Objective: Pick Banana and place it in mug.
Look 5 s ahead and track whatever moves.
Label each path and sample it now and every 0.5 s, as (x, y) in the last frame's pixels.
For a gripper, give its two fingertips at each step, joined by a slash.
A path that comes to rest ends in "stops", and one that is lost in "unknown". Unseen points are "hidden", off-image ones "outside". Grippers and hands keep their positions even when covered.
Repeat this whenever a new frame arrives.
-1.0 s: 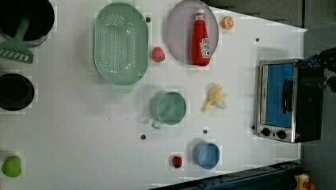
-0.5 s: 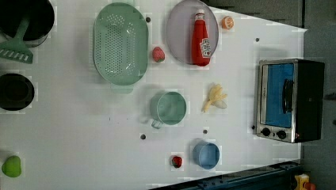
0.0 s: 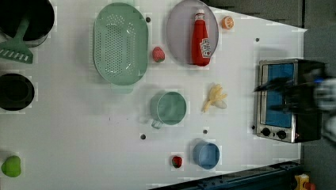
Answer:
peeled toy banana: (215, 98) (215, 98) (214, 98) (213, 97) (216, 91) (237, 85) (252, 89) (220, 104) (197, 110) (179, 109) (166, 108)
black robot gripper: (254, 90)/(269, 108) (215, 107)/(231, 112) (210, 105)/(225, 110) (207, 104)/(219, 107) (212, 99)/(215, 100) (232, 94)/(235, 96) (245, 100)/(248, 102) (214, 116)/(218, 118) (190, 120)/(194, 122) (177, 116)/(182, 118) (194, 105)/(202, 111)

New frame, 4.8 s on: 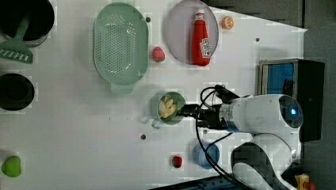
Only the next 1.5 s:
black robot gripper: (176, 113)/(182, 115) (221, 93)/(233, 106) (249, 81)/(263, 101) outside

